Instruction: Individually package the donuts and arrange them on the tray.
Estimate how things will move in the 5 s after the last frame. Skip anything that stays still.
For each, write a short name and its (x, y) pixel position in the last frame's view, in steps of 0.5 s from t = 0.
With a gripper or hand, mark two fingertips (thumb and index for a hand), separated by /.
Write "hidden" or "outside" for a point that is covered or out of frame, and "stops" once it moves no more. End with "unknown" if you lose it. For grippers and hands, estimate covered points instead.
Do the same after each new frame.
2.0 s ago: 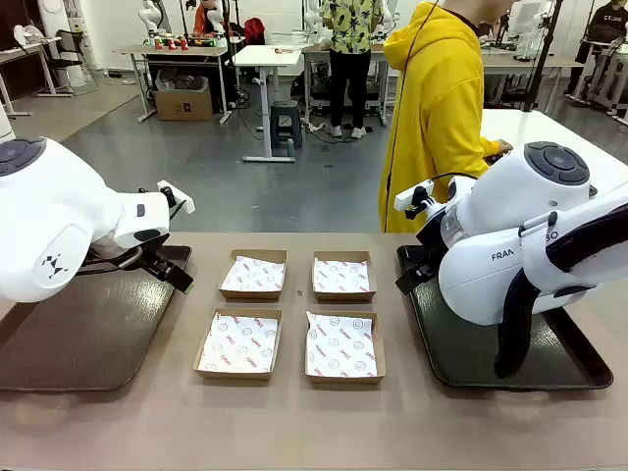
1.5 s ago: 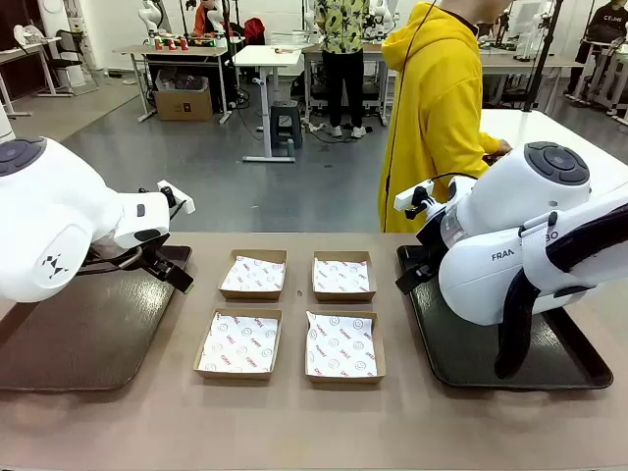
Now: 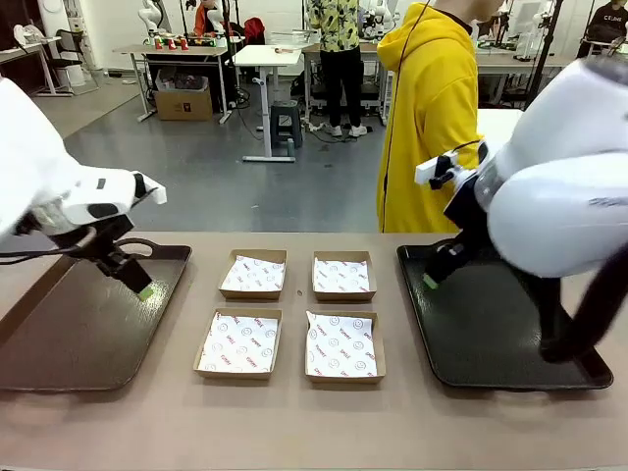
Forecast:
small black serving tray: hidden (508, 154) (506, 153) (496, 155) (444, 159) (389, 166) (336, 173) (302, 181) (297, 188) (291, 196) (289, 200)
yellow frosted donut: hidden hidden hidden (515, 149) (466, 157) (410, 166) (354, 175) (321, 184) (320, 192) (315, 200) (313, 204)
red frosted donut: hidden hidden (517, 151) (500, 154) (437, 158) (376, 164) (317, 170) (280, 177) (274, 186) (268, 196) (265, 201)
chocolate donut with white sprinkles: hidden hidden (485, 147) (464, 146) (414, 147) (366, 150) (321, 155) (291, 160) (284, 166) (274, 174) (270, 178)
dark chocolate donut: hidden (498, 143) (496, 142) (482, 141) (443, 145) (400, 152) (357, 159) (331, 166) (327, 172) (320, 179) (316, 181)
hand on the left: outside outside (510, 160)/(506, 169) (469, 157)/(465, 165) (397, 154)/(391, 162) (338, 155)/(332, 162) (285, 157)/(278, 163) (247, 161)/(240, 167) (234, 170)/(227, 177) (224, 181)/(218, 188) (220, 187)/(213, 193)
hand on the right: outside (498, 135)/(505, 137) outside (507, 136)/(513, 138) (477, 148)/(486, 150) (435, 160)/(444, 163) (392, 170)/(400, 175) (367, 179)/(375, 184) (369, 184)/(378, 189) (361, 190)/(372, 195) (358, 192)/(369, 198)
robot's left gripper: (145, 295)/(114, 272) (119, 291)/(90, 265) (127, 286)/(96, 277) (66, 235)/(61, 271) (7, 252)/(17, 296) outside/(2, 312) stops
robot's right gripper: (466, 257)/(432, 283) (499, 249)/(464, 279) (491, 250)/(453, 262) (534, 238)/(525, 198) (586, 267)/(605, 213) (583, 296)/(596, 249) stops

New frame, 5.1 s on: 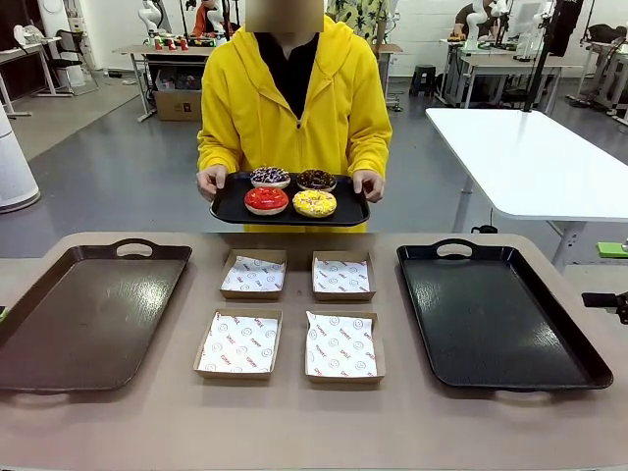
small black serving tray: (289, 199) (305, 193) (320, 187) (327, 184) (328, 184) (326, 183) stops
yellow frosted donut: (314, 203) (328, 197) (341, 191) (348, 186) (349, 185) (348, 185) stops
red frosted donut: (266, 200) (282, 194) (296, 188) (303, 184) stops
chocolate donut with white sprinkles: (270, 178) (284, 173) (298, 168) stops
dark chocolate donut: (316, 181) (329, 175) (341, 170) stops
hand on the left: (221, 186)/(214, 192) (237, 181)/(230, 187) (253, 177)/(246, 182) stops
hand on the right: (358, 191)/(369, 197) (370, 187)/(380, 192) (381, 184)/(391, 190) (382, 181)/(394, 185) (382, 180)/(395, 184) stops
robot's right gripper: (585, 299)/(597, 252) (585, 300)/(597, 252) (585, 300)/(597, 252) (544, 276)/(535, 233) (455, 264)/(415, 236) (416, 312)/(364, 306) (431, 323)/(377, 319) (426, 322)/(373, 318) (427, 322)/(373, 318) (421, 338)/(367, 337) (408, 337)/(357, 339)

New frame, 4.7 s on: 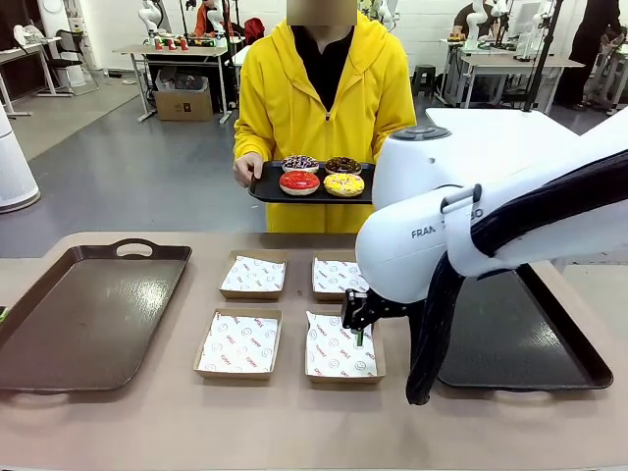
paper-lined cardboard box: (344, 346) (344, 346) (344, 346) (344, 346) (348, 347) (349, 348) (351, 319) (361, 257) (364, 222) (363, 214) (362, 214)
hand on the left: (257, 178)/(249, 183) (258, 178)/(250, 183) (258, 178)/(250, 183) (258, 178)/(250, 183) (259, 177)/(251, 182) (259, 177)/(251, 182) (257, 176)/(250, 181) (255, 174)/(248, 179) (254, 167)/(243, 175) (308, 159)/(326, 155) (330, 179)/(353, 186)
robot's right gripper: (414, 341)/(361, 342) (405, 334)/(355, 335) (405, 338)/(357, 337) (389, 348)/(374, 347) (387, 350)/(378, 350) (382, 350)/(382, 350) (384, 316)/(383, 316) (403, 243)/(403, 243) (397, 213)/(396, 213) (396, 207)/(395, 207) (395, 207)/(394, 207)

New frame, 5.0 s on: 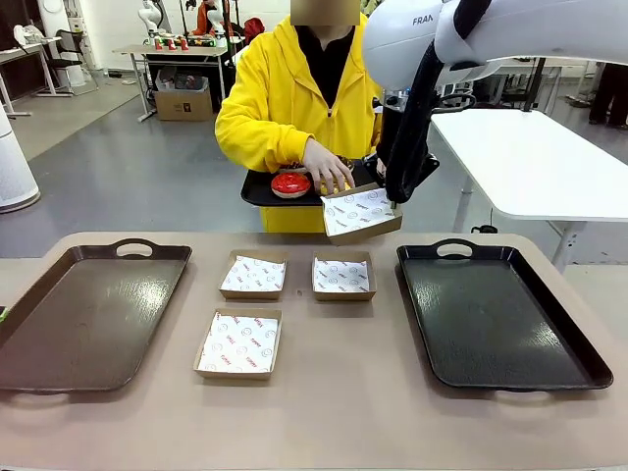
paper-lined cardboard box: (362, 214) (362, 214) (362, 215) (362, 216) (362, 216) (394, 215) (447, 243) (487, 270) (483, 288) stops
small black serving tray: (314, 183) (317, 184) (318, 189) (316, 189) (311, 186) (297, 187) (298, 189) (302, 188) (316, 184) (321, 181) (322, 181)
yellow frosted donut: (335, 184) (329, 145) (357, 203) (357, 214) (357, 215) (389, 214) (439, 244) (478, 273) (474, 291) stops
red frosted donut: (290, 184) (293, 187) (296, 191) (292, 191) (289, 186) (275, 188) (275, 189) (279, 188) (292, 184) (298, 181) (300, 181)
chocolate donut with white sprinkles: (293, 164) (295, 167) (296, 171) (293, 173) (289, 170) (277, 170) (277, 171) (280, 171) (293, 166) (299, 163) (301, 163)
dark chocolate donut: (336, 166) (338, 169) (339, 172) (337, 174) (334, 171) (320, 172) (320, 172) (324, 172) (336, 168) (341, 166) (344, 166)
hand on the left: (330, 179)/(353, 186) (324, 148)/(349, 142) (344, 196)/(371, 203) (344, 194)/(368, 193) (226, 171)/(225, 188) (228, 182)/(222, 187) (228, 182)/(222, 189) (231, 182)/(226, 188) (245, 176)/(240, 183) (252, 172)/(246, 179) (254, 172)/(248, 179)
hand on the right: (380, 174)/(384, 182) (381, 175)/(385, 183) (382, 177)/(386, 185) (381, 177)/(385, 184) (379, 175)/(383, 183) (364, 181)/(372, 186) (366, 181)/(373, 187) (370, 180)/(376, 186) (380, 174)/(387, 182) (383, 172)/(391, 180) (385, 171)/(393, 180)
robot's left gripper: outside/(3, 315) outside/(3, 315) outside/(3, 315) outside/(3, 315) outside/(3, 315) (23, 251)/(23, 298) (109, 237)/(79, 276) (193, 275)/(143, 292) (219, 301)/(169, 308) (231, 322)/(182, 323) (230, 320)/(181, 322)
robot's right gripper: (395, 207)/(394, 207) (395, 207)/(395, 207) (395, 207)/(395, 207) (395, 207)/(395, 207) (395, 207)/(395, 207) (432, 208)/(432, 208) (512, 236)/(512, 236) (525, 271)/(525, 271) (519, 287)/(518, 286) stops

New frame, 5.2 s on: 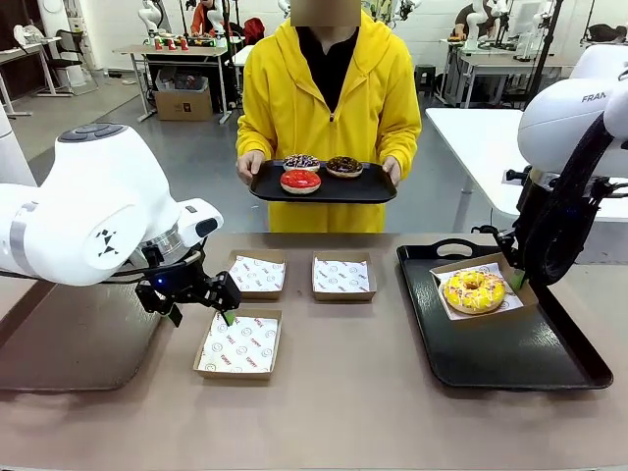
paper-lined cardboard box: (483, 288) (479, 291) (476, 306) (473, 320) (470, 329) (469, 330) (471, 335) stops
paper-lined cardboard box: (238, 343) (238, 343) (238, 343) (238, 343) (238, 343) (238, 343) (238, 343) (239, 344) (239, 344) (235, 323) (237, 284)
yellow frosted donut: (474, 291) (470, 294) (467, 308) (465, 322) (462, 331) (461, 332) (462, 336) stops
robot's left gripper: (230, 320)/(181, 322) (226, 321)/(177, 320) (221, 324)/(172, 319) (227, 329)/(178, 327) (230, 332)/(182, 330) (231, 334)/(183, 332) (217, 338)/(202, 338) (216, 337)/(205, 337) (210, 337)/(210, 337) (206, 319)/(205, 319) (191, 257)/(191, 257)
robot's right gripper: (519, 286)/(518, 286) (515, 288)/(515, 288) (512, 303)/(511, 303) (507, 315)/(506, 315) (503, 326)/(503, 326) (503, 326)/(503, 326) (514, 325)/(490, 323) (527, 323)/(478, 321) (529, 323)/(479, 321) (543, 320)/(493, 312) (611, 283)/(586, 244)

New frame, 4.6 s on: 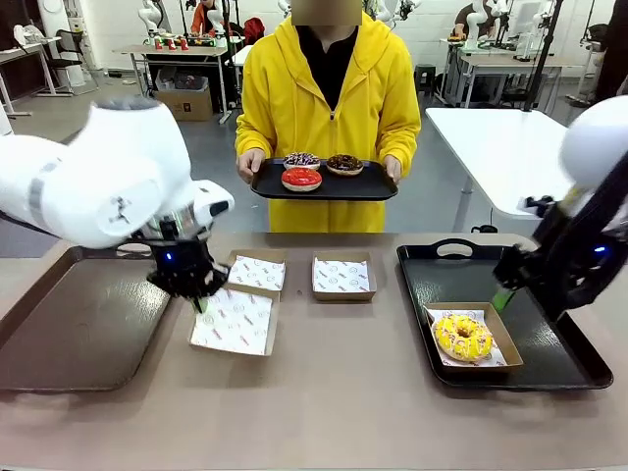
paper-lined cardboard box: (234, 319) (237, 276) (240, 232) (245, 215) (250, 216) (255, 217) (255, 217) (255, 219) (253, 221) (249, 220) (246, 219)
small black serving tray: (324, 180) (325, 181) (326, 182) (326, 183) (325, 183) (324, 183) (323, 183) (322, 183) (317, 183) (310, 185) (304, 187)
red frosted donut: (301, 179) (302, 180) (304, 182) (304, 182) (303, 181) (302, 181) (281, 174) (263, 209) (259, 220) stops
chocolate donut with white sprinkles: (301, 161) (302, 162) (304, 163) (304, 164) (303, 164) (302, 165) (301, 167) (300, 167) (294, 168) (287, 169) (279, 171)
dark chocolate donut: (344, 165) (346, 166) (347, 166) (347, 167) (346, 167) (345, 167) (343, 168) (342, 168) (337, 169) (330, 170) (323, 172)
hand on the left: (255, 171)/(249, 178) (257, 171)/(251, 178) (258, 172)/(252, 178) (267, 174)/(269, 179) (280, 177)/(294, 181) (293, 181)/(320, 183) (266, 175)/(301, 174) (242, 203)/(284, 200) (240, 197)/(277, 192) (238, 188)/(255, 188) (236, 179)/(234, 184)
hand on the right: (391, 176)/(396, 181) (391, 177)/(398, 182) (392, 179)/(399, 183) (392, 180)/(399, 184) (392, 180)/(398, 184) (391, 180)/(397, 184) (390, 180)/(395, 184) (388, 178)/(394, 183) (383, 178)/(390, 183) (376, 179)/(383, 184) (369, 180)/(376, 185)
robot's left gripper: (201, 306)/(201, 306) (192, 247)/(191, 247) (201, 203)/(200, 203) (218, 204)/(217, 204) stops
robot's right gripper: (553, 317)/(504, 304) (622, 276)/(605, 233) outside outside outside outside outside outside outside outside outside

